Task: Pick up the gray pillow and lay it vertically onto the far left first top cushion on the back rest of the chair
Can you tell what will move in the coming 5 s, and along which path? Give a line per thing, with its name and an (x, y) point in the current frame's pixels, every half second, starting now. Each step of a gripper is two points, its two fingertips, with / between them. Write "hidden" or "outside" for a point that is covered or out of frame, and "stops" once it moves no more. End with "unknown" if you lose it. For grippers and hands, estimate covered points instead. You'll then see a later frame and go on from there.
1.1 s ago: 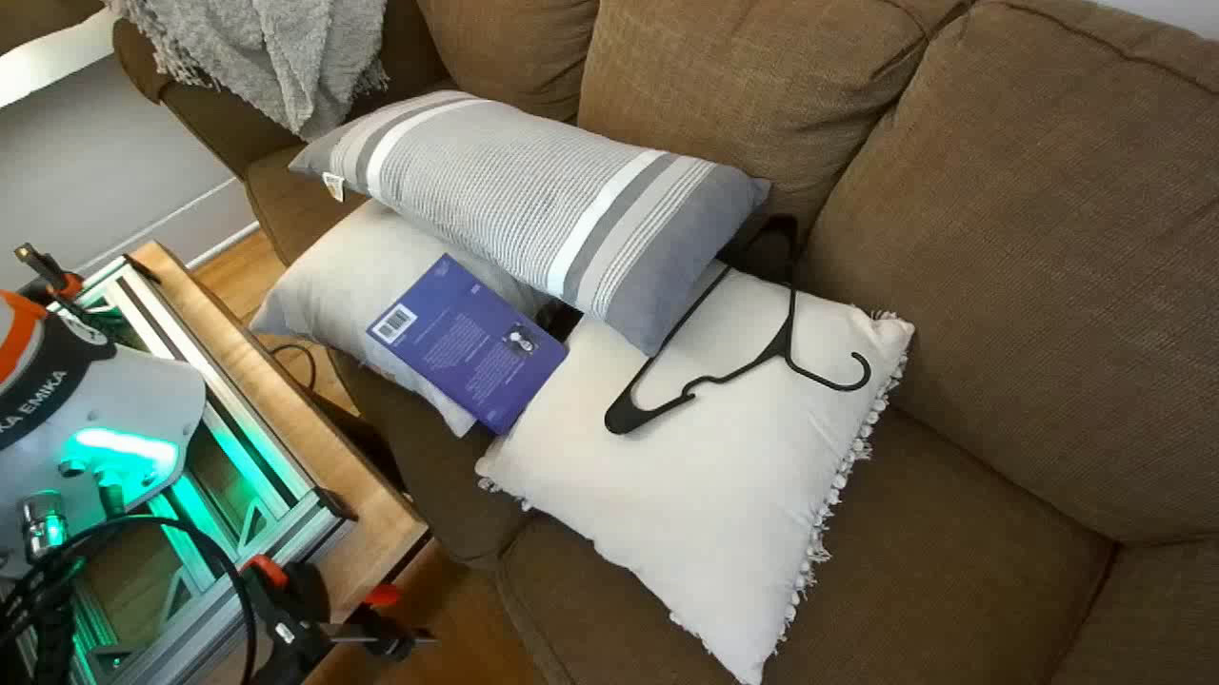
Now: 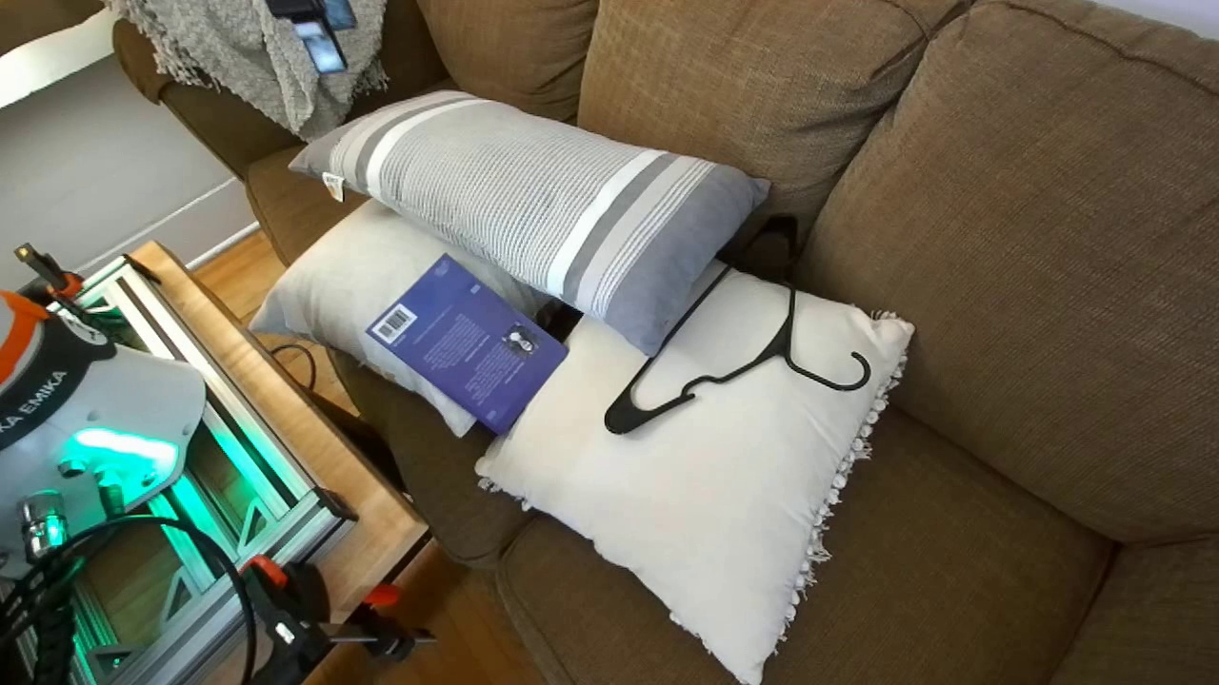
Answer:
gray striped pillow: (539, 204) (539, 204) (539, 204) (539, 204) (539, 204) (542, 208) (539, 204) (534, 202) (505, 172) (428, 87) (239, 48)
gripper: (338, 69)/(348, 30) (386, 132)/(400, 90) (412, 146)/(432, 95) (470, 138)/(506, 102) (516, 179)/(554, 162) (533, 212)/(557, 203) (532, 185)/(538, 183) (519, 177)/(519, 177) (485, 149)/(485, 149) (375, 62)/(375, 62) outside

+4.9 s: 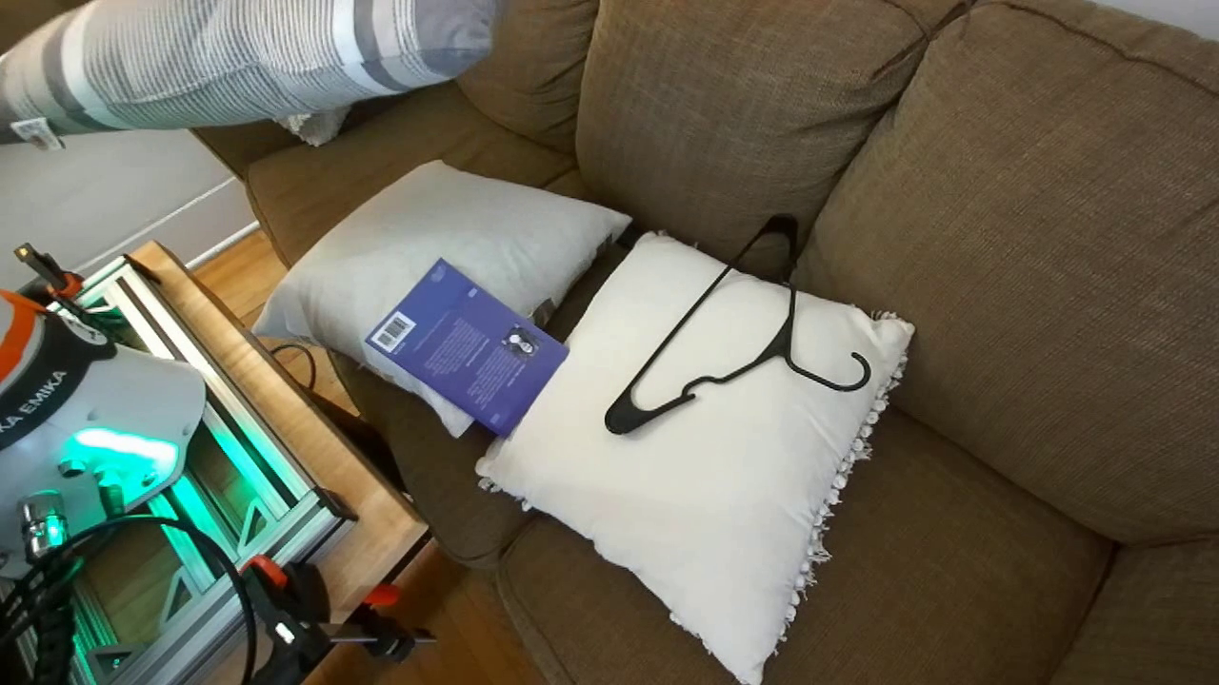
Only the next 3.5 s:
gray striped pillow: (232, 49) (285, 40) (290, 41) (328, 7) (295, 4) (344, 7) (357, 2) (409, 15)

